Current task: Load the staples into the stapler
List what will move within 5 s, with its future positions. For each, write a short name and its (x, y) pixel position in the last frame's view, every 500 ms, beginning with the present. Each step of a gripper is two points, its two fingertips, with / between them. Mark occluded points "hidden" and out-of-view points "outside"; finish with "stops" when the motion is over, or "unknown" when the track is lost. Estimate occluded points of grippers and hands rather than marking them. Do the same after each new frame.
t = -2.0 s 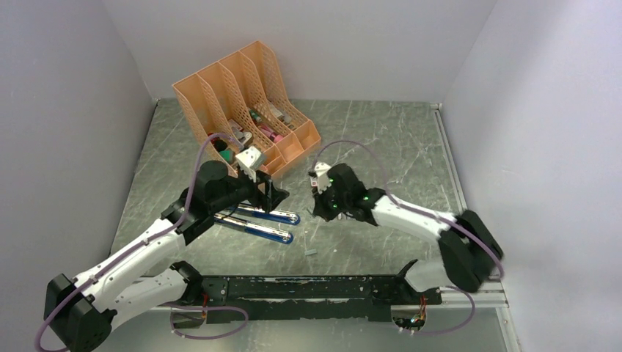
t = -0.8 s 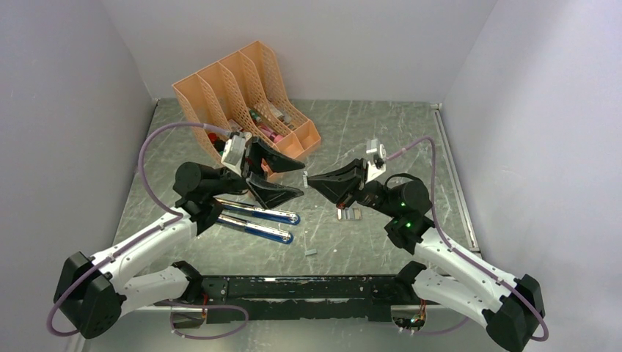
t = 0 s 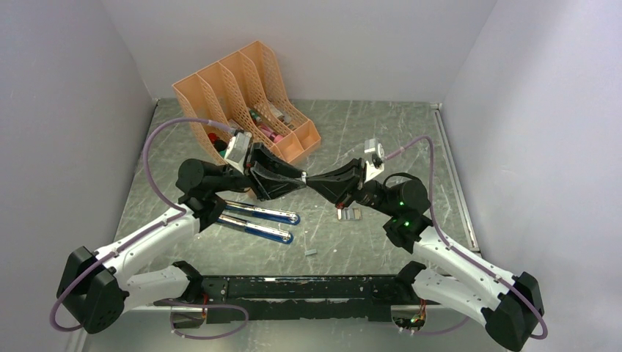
silver staple strip: (304, 179) (304, 180) (307, 175) hidden hidden hidden hidden (316, 235) (316, 235) (316, 235) hidden
robot's left gripper: (306, 175)/(305, 184) (306, 177)/(306, 181) (308, 177)/(307, 180) (326, 199)/(328, 202) (324, 216)/(325, 219) (319, 234)/(319, 238) (314, 226)/(317, 241) (268, 159)/(285, 171) (231, 154)/(252, 161) (228, 157)/(249, 162) (226, 156)/(247, 162)
robot's right gripper: (306, 178)/(306, 178) (306, 179)/(306, 178) (331, 169)/(338, 161) (369, 160)/(379, 162) (384, 162)/(394, 165) (386, 163)/(397, 167) (381, 165)/(393, 168) (344, 177)/(363, 174) (307, 211)/(319, 186) (313, 235)/(313, 213) (320, 246)/(317, 227)

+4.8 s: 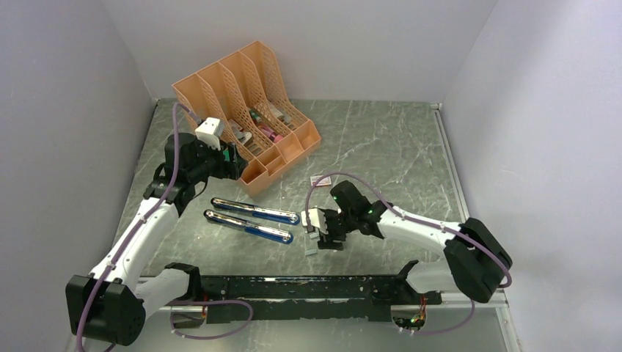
silver staple strip: hidden (314, 235) (314, 235) (314, 235) (312, 234) (309, 230) (309, 228) (308, 227) stops
robot's right gripper: (320, 248)/(316, 228) (317, 239)/(314, 225) (319, 239)/(317, 228) (317, 237)/(315, 230) (314, 235)/(314, 232) (309, 229)/(311, 227) (310, 221)/(317, 216) (303, 219)/(325, 205) (305, 214)/(328, 200) (309, 226)/(324, 213) (311, 228)/(322, 219)

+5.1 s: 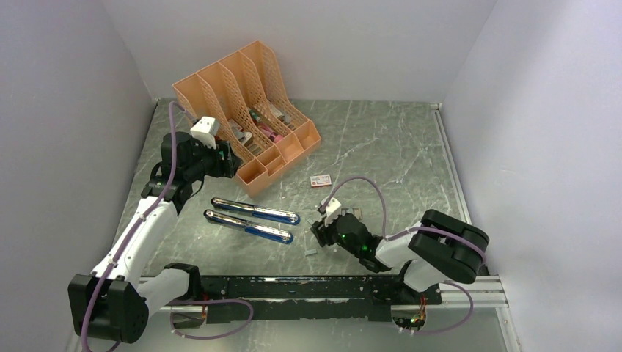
robot's right gripper: (311, 227)/(321, 218) (312, 225)/(318, 220) (311, 224)/(314, 222) (313, 223)/(315, 220) (317, 192)/(321, 191) (290, 187)/(292, 185) (275, 207)/(277, 203) (271, 223)/(272, 220) (267, 229)/(269, 225) stops

